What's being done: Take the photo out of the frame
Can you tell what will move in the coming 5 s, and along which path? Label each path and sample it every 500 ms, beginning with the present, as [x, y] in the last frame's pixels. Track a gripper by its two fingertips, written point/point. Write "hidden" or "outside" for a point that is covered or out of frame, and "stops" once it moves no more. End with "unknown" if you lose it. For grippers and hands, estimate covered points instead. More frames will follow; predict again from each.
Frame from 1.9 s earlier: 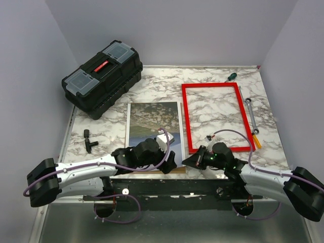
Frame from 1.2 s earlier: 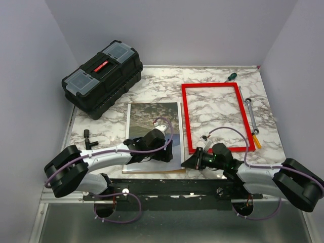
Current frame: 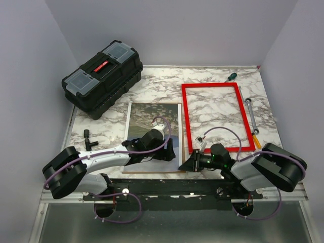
robot's left gripper: [163, 153]/[175, 156] [163, 151]/[176, 156] [162, 152]/[172, 162] [161, 153]/[170, 163] [160, 153]/[169, 163] [159, 149]/[169, 157] [160, 151]/[173, 161] [161, 153]/[172, 165] [163, 160]/[172, 173] [166, 158]/[171, 165] [170, 161]/[170, 161]
robot's right gripper: [179, 168]/[180, 168] [178, 165]/[178, 165] [179, 163]/[179, 163] [180, 163]/[180, 163] [180, 162]/[180, 162] [178, 162]/[179, 162] [180, 164]/[180, 164] [178, 164]/[178, 164] [177, 162]/[177, 162] [177, 161]/[177, 161] [178, 153]/[183, 160]

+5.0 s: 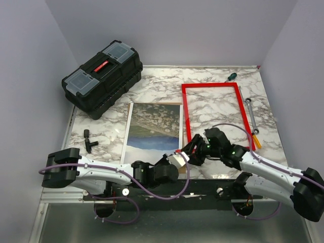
landscape photo print: [153, 136] [152, 136] [155, 137] [163, 139] [171, 142] [180, 122] [163, 111] [151, 118] [151, 131] [152, 135] [152, 135]
robot's left gripper: [170, 161]/[170, 161] [170, 162]/[170, 162] [171, 162]/[171, 162] [162, 140]/[173, 149] [147, 133]/[162, 140] [143, 125]/[158, 132] [113, 119]/[130, 123] [105, 125]/[122, 129] [122, 128]/[137, 133] [124, 128]/[139, 132] [115, 119]/[133, 124]
robot's right gripper: [178, 153]/[183, 160] [178, 154]/[185, 162] [174, 155]/[176, 158] [175, 154]/[175, 154] [190, 153]/[190, 153] [205, 138]/[205, 138] [185, 124]/[185, 124] [179, 146]/[179, 146] [175, 151]/[175, 151] [175, 150]/[180, 152] [193, 127]/[206, 129]

